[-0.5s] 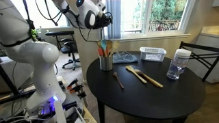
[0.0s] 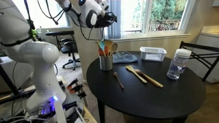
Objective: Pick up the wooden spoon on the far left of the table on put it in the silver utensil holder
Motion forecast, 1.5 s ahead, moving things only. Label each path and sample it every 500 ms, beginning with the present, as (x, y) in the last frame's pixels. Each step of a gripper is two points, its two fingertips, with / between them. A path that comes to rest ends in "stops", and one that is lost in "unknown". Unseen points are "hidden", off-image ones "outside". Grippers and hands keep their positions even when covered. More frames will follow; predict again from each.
gripper: (116, 22)/(109, 23) (122, 26)/(115, 26) (119, 37)/(113, 35) (119, 36)/(113, 33)

